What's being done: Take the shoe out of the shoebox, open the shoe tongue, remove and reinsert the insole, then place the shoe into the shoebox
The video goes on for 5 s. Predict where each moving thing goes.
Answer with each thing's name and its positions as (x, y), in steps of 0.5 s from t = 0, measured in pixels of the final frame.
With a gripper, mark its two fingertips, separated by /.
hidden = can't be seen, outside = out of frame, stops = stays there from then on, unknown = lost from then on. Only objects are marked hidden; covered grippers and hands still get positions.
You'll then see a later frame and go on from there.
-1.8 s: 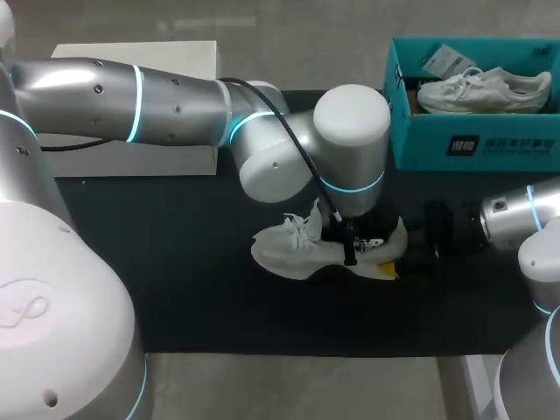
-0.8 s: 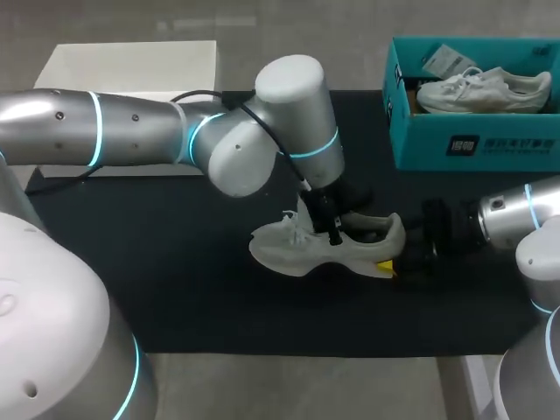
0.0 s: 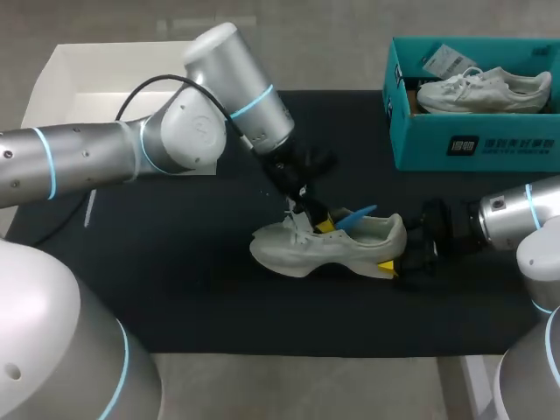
blue and black insole: (330, 233) (344, 220) (358, 207) (370, 196) (380, 187) (380, 187) (380, 187) (380, 186) (380, 181) (388, 200) (396, 229)
robot's left gripper: (331, 233)/(331, 233) (345, 221)/(345, 221) (365, 197)/(365, 197) (384, 174)/(384, 174) (385, 172)/(385, 172) (385, 172)/(385, 172) (385, 172)/(385, 172) (387, 173)/(387, 173) (380, 159)/(380, 159) (381, 180)/(381, 180) (388, 207)/(388, 207)

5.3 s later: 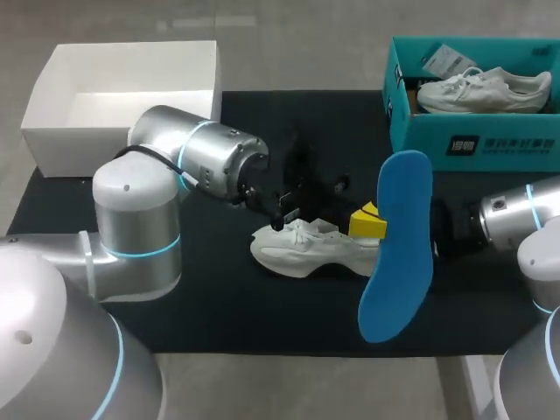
blue and black insole: (399, 249) (378, 254) (360, 263) (344, 266) (344, 265) (348, 264) stops
robot's left gripper: (386, 225)/(386, 225) (361, 232)/(361, 232) (348, 231)/(348, 231) (324, 235)/(324, 235) (327, 235)/(327, 235) (331, 234)/(331, 234) stops
robot's right gripper: (380, 269)/(381, 240) (380, 269)/(381, 240) (380, 269)/(381, 240) (380, 269)/(381, 240) (380, 269)/(381, 240) (380, 269)/(381, 240) (381, 272)/(381, 238) (386, 273)/(386, 239) (393, 266)/(398, 233) (392, 257)/(398, 224) (387, 250)/(394, 216)

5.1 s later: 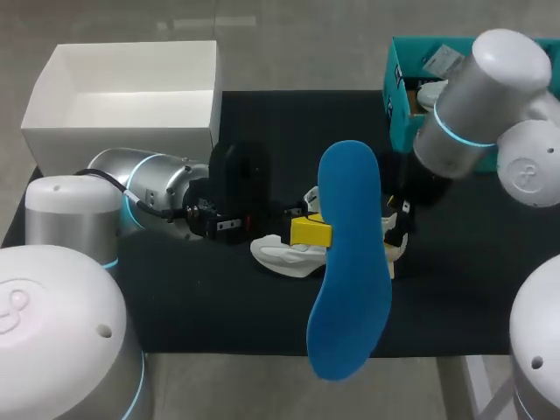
robot's right gripper: (387, 247)/(394, 212) (397, 229)/(398, 192) (392, 229)/(393, 192) (394, 230)/(395, 193) (394, 230)/(395, 193) (394, 230)/(395, 193) (395, 230)/(395, 192) (382, 219)/(384, 180) (356, 224)/(356, 188) (342, 229)/(342, 205) (342, 221)/(342, 219)

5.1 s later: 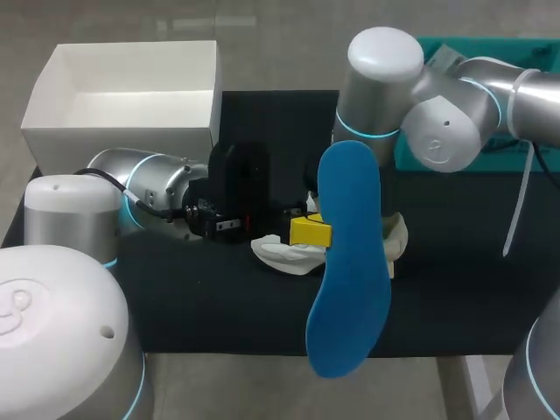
white sneaker: (329, 242) (335, 213) (323, 200) (317, 195) (319, 191) (322, 188) (323, 199) (325, 209) stops
robot's right gripper: (342, 221)/(342, 219) (353, 203)/(354, 201) (333, 195)/(335, 194) (327, 189)/(330, 188) (329, 189)/(331, 189) (332, 184)/(333, 184) (333, 195)/(334, 195) (329, 197)/(341, 199) (325, 174)/(353, 181) (327, 175)/(355, 183) (320, 136)/(336, 164)

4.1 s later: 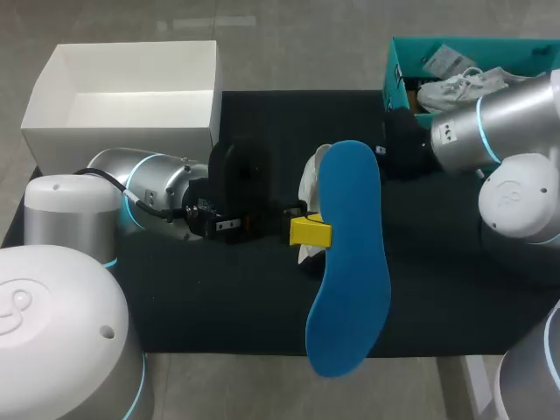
blue and black insole: (349, 262) (349, 262) (349, 262) (335, 247) (315, 217) (300, 180) (288, 158) (282, 148) (287, 130) (306, 111) (319, 112)
robot's left gripper: (331, 234)/(331, 234) (331, 234)/(331, 234) (331, 234)/(331, 234) (330, 242)/(330, 242) (293, 210)/(293, 210) (276, 166)/(276, 166) (276, 164)/(276, 164) (261, 154)/(261, 154) (270, 133)/(270, 133) (292, 113)/(292, 113) (306, 121)/(306, 121)
robot's right gripper: (327, 175)/(355, 182) (324, 164)/(350, 176) (326, 130)/(338, 162) (351, 103)/(352, 143) (351, 99)/(356, 140) (352, 103)/(357, 144) (342, 108)/(346, 149) (340, 98)/(343, 140) (334, 80)/(336, 117) (327, 82)/(329, 102) (320, 81)/(322, 94)

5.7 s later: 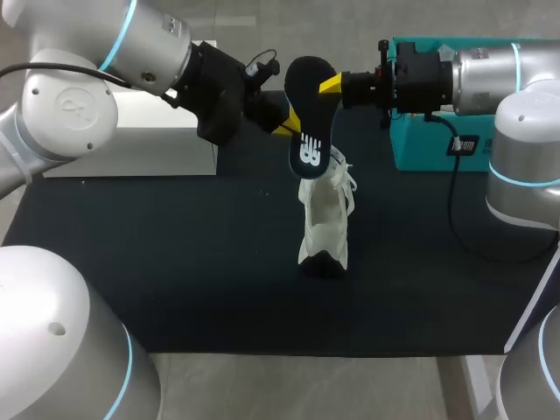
blue and black insole: (312, 115) (315, 128) (312, 144) (308, 147) (305, 151) (304, 152) (303, 154) (305, 154) (309, 140) (311, 131) (311, 129)
robot's left gripper: (298, 129)/(298, 129) (297, 114)/(272, 134) (300, 82)/(252, 107) (325, 68)/(271, 81) (331, 72)/(274, 75) (332, 71)/(275, 73) (332, 70)/(276, 75) (297, 78)/(246, 92) (276, 89)/(237, 122) (274, 97)/(248, 137) (267, 91)/(254, 136)
robot's right gripper: (319, 89)/(320, 92) (322, 100)/(322, 102) (319, 117)/(319, 119) (312, 119)/(312, 122) (310, 124)/(310, 126) (308, 124)/(309, 127) (307, 126)/(308, 128) (310, 125)/(311, 127) (315, 116)/(316, 119) (318, 103)/(319, 105) (316, 95)/(316, 97)

